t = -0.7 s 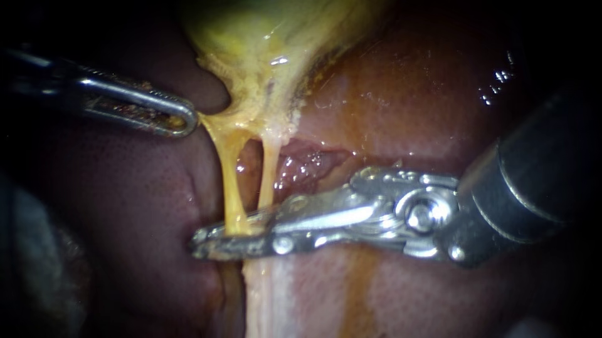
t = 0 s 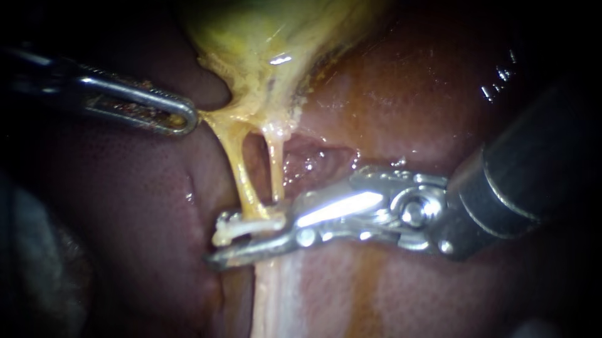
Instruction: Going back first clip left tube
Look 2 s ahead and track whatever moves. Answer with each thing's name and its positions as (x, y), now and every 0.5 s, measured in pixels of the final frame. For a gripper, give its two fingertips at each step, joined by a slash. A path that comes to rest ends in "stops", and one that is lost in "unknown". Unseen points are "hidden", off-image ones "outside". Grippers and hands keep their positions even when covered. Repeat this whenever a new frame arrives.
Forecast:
white surgical clip: (248, 227) (248, 220) (247, 219) (250, 221) (261, 234)
left gripper: (196, 120)/(198, 115) (196, 120)/(198, 115) (197, 120)/(198, 115) (203, 123)/(205, 117) (235, 137)/(238, 131)
right gripper: (209, 262)/(220, 220) (227, 243)/(249, 191) (291, 235)/(302, 176) (352, 230)/(351, 164) (364, 228)/(362, 161)

